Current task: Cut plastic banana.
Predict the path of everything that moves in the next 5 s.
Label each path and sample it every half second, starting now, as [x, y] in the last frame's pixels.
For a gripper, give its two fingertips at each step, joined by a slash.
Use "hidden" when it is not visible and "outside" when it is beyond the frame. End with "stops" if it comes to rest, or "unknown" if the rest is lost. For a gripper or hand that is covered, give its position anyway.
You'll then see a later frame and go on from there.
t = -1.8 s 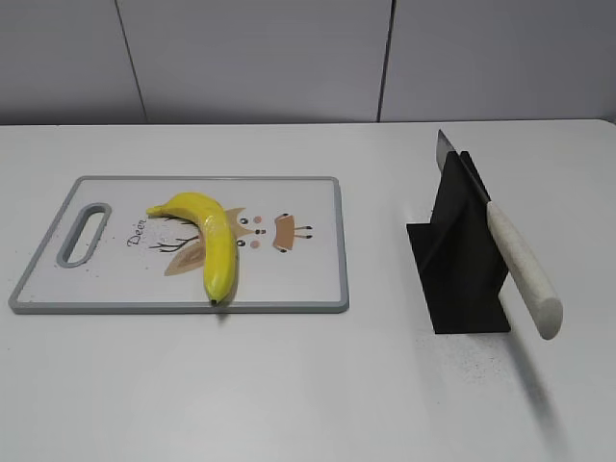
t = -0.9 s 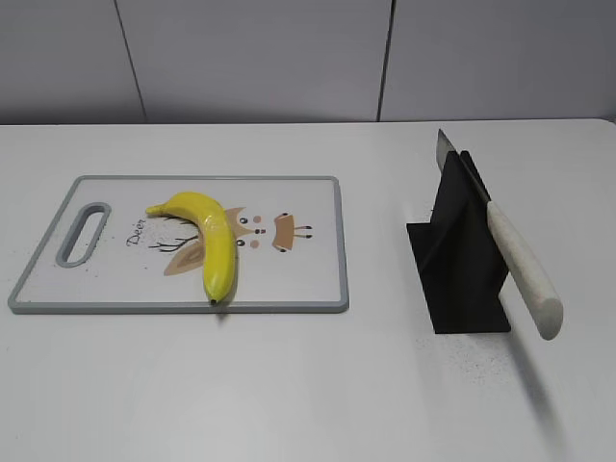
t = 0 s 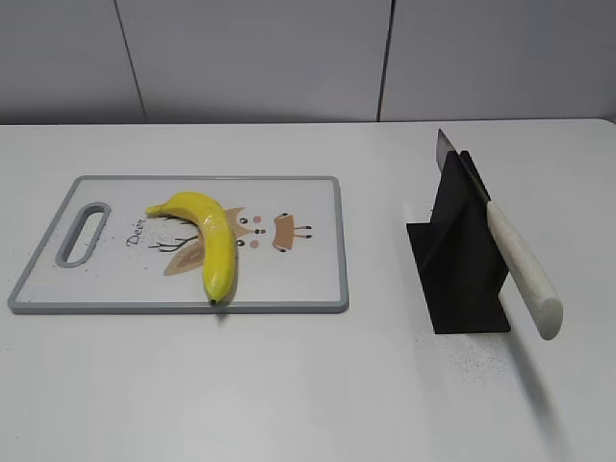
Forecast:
white-handled knife: [499, 227] [499, 227] [499, 227] [499, 227] [499, 227] [499, 226] [508, 209] [513, 168] [504, 83] [464, 7] [375, 20]
robot's right gripper: outside outside outside [537, 279]/[606, 279] [500, 300]/[563, 298] [495, 316]/[521, 317] [496, 307]/[516, 308] [527, 244]/[548, 244] [517, 137]/[536, 135] [477, 59]/[491, 53] [414, 71]/[422, 63]

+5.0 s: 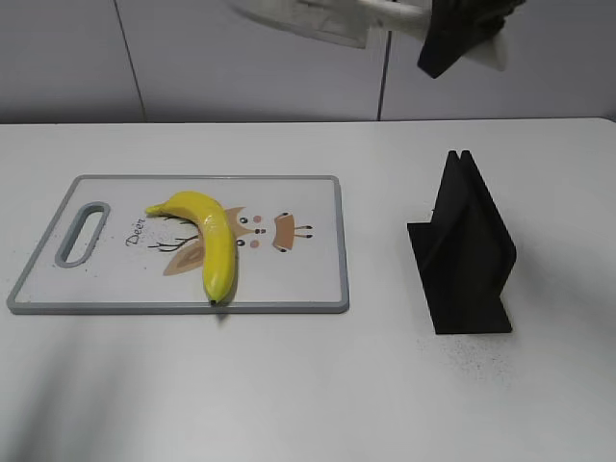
white-handled knife: [368, 21] [286, 74] [276, 98] [266, 123] [255, 147] [259, 169] [265, 208] [265, 204] [269, 183] [273, 162] [323, 115]
robot's left gripper: outside outside/[102, 37] [165, 85]/[160, 128] [182, 130]/[181, 142] [187, 164]/[187, 164] [192, 204]/[192, 204] [198, 237]/[198, 238] [197, 234]/[197, 235] [188, 192]/[189, 197] [174, 97]/[191, 142] [54, 66]/[100, 89]
robot's right gripper: [409, 73]/[416, 65] [362, 111]/[363, 101] [332, 142]/[330, 132] [324, 152]/[323, 142] [321, 175]/[320, 166] [328, 201]/[327, 192] [330, 230]/[330, 221] [330, 230]/[330, 221] [328, 193]/[328, 183] [337, 179]/[338, 171] [361, 130]/[366, 122]

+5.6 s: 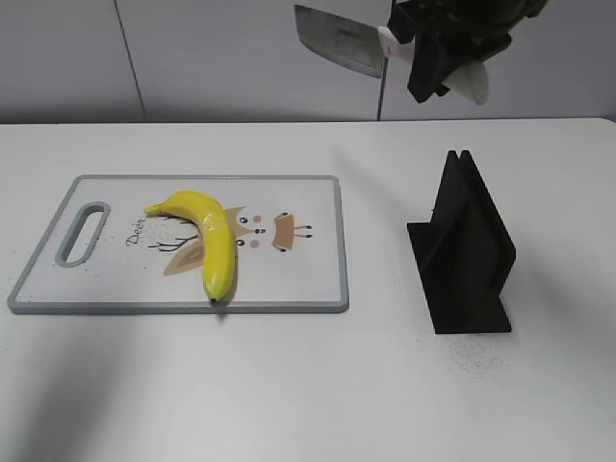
white-handled knife: [389, 54] [437, 94] [472, 137] [504, 174] [517, 169] [520, 173] [509, 192] [496, 213] [493, 217] stops
robot's right gripper: [411, 100]/[426, 98] [477, 167]/[495, 167] [505, 227]/[524, 227] [507, 223]/[526, 224] [530, 225]/[550, 226] [527, 241]/[546, 243] [512, 258]/[531, 260] [490, 264]/[529, 267] [472, 252]/[549, 257] [599, 249]/outside outside

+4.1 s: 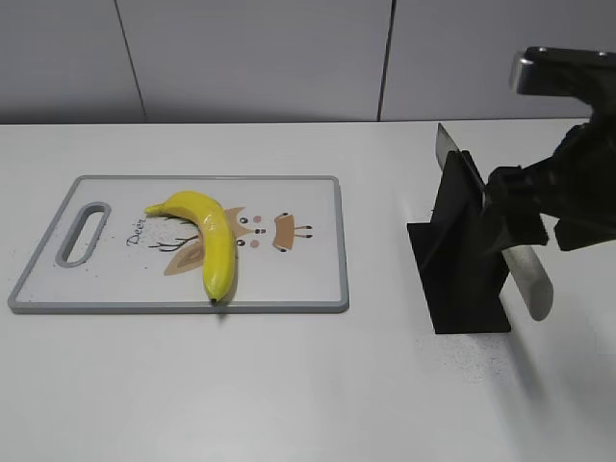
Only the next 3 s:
robot's right gripper: [482, 246]/[560, 247] outside outside stops

